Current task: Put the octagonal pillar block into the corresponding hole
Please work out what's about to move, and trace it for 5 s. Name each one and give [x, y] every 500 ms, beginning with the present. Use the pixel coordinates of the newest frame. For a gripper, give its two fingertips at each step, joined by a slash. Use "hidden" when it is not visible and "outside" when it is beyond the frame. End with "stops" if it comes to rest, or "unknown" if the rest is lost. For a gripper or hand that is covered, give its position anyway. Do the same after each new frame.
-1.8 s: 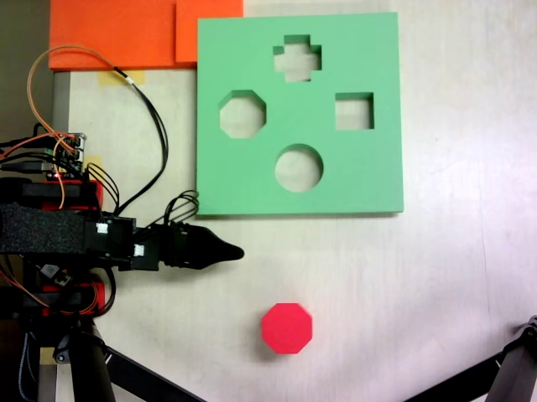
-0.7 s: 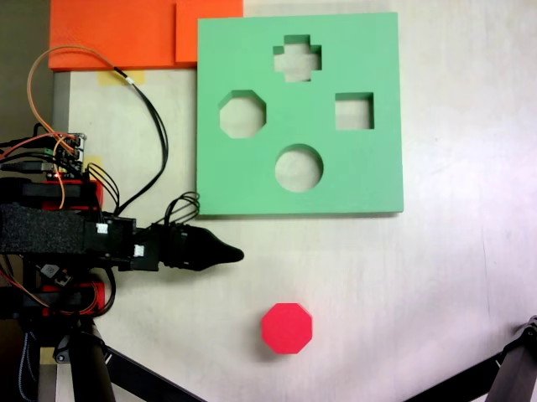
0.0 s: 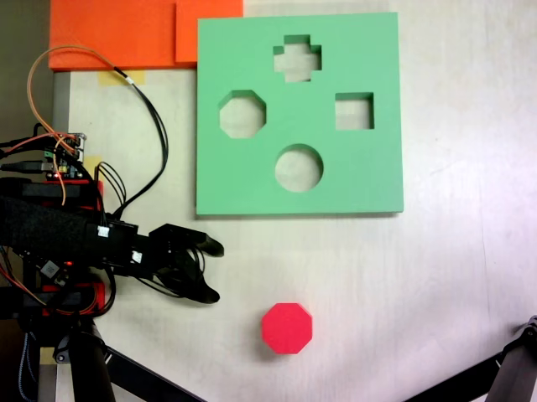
black robot gripper: [217, 298]/[222, 252] [202, 295]/[208, 240] [190, 314]/[198, 256] [177, 334]/[187, 272] [202, 363]/[212, 298] [248, 393]/[256, 323] [274, 393]/[278, 321] [289, 383]/[291, 311] [301, 371]/[302, 301] [294, 362]/[294, 295] [277, 355]/[277, 288]

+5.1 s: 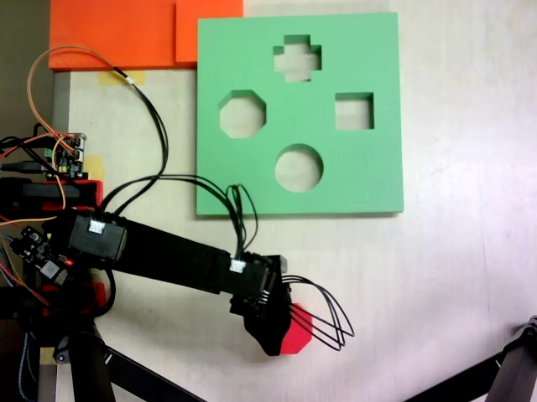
red octagonal pillar block: [287, 328] [287, 328] [287, 328] [287, 326] [287, 324] [287, 323] [291, 321] [293, 320] [274, 318] [247, 314] [264, 272]
black robot gripper: [274, 353]/[274, 287] [280, 359]/[281, 294] [282, 360]/[280, 296] [287, 365]/[284, 300] [291, 369]/[287, 301] [292, 371]/[288, 301] [298, 364]/[294, 300] [297, 354]/[294, 297] [275, 349]/[274, 294] [246, 344]/[247, 290] [255, 303]/[258, 249]

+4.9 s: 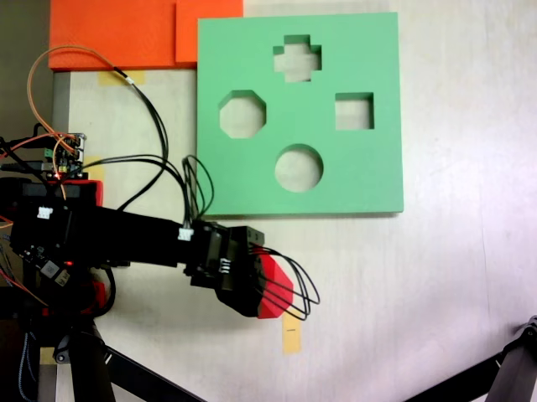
red octagonal pillar block: [261, 284] [274, 227] [272, 178] [253, 145] [240, 125] [244, 110] [240, 100] [232, 101] [236, 107] [241, 109] [245, 108]
black robot gripper: [253, 314]/[257, 260] [264, 258]/[264, 204] [261, 209]/[258, 156] [246, 176]/[238, 124] [234, 155]/[226, 104] [237, 138]/[229, 89] [232, 130]/[227, 80] [222, 130]/[220, 80] [226, 133]/[225, 85] [232, 135]/[230, 87] [237, 136]/[234, 86]

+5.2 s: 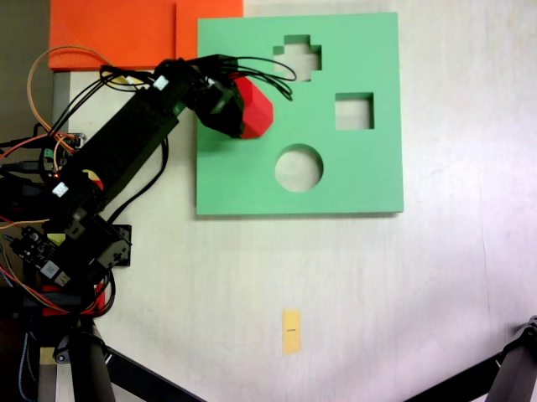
red octagonal pillar block: [245, 107] [244, 106] [240, 103] [239, 103] [238, 103] [241, 104] [240, 106] [236, 107] [232, 109] [226, 113] [220, 116]
black robot gripper: [238, 136]/[234, 85] [237, 136]/[232, 85] [233, 129]/[227, 80] [230, 130]/[226, 81] [230, 132]/[226, 82] [239, 135]/[229, 84] [235, 137]/[226, 86] [224, 139]/[220, 86] [215, 141]/[214, 88] [210, 144]/[210, 92] [206, 147]/[206, 95]

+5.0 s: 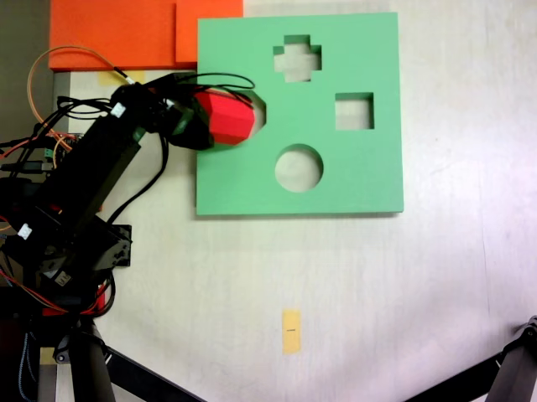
red octagonal pillar block: [220, 116] [225, 119] [231, 121] [234, 117] [237, 115] [238, 113] [238, 108] [237, 105] stops
black robot gripper: [206, 147]/[206, 95] [221, 148]/[214, 98] [236, 148]/[223, 100] [244, 142]/[228, 94] [251, 136]/[233, 89] [252, 135]/[233, 88] [252, 129]/[233, 83] [249, 127]/[231, 81] [251, 126]/[234, 81] stops

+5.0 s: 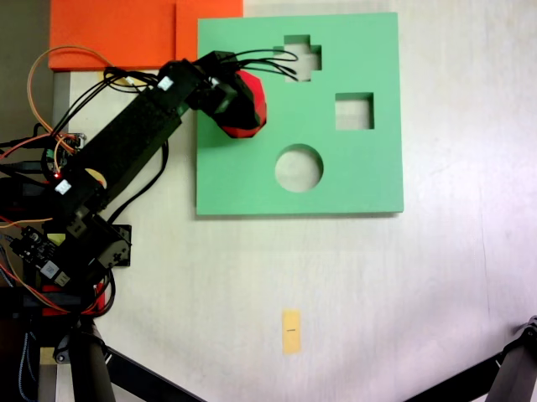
black robot gripper: [255, 126]/[237, 81] [246, 137]/[237, 87] [242, 148]/[234, 88] [238, 159]/[232, 89] [225, 179]/[209, 115] [246, 231]/[213, 202] [262, 269]/[236, 253] [246, 254]/[239, 252] [243, 251]/[240, 251] stops

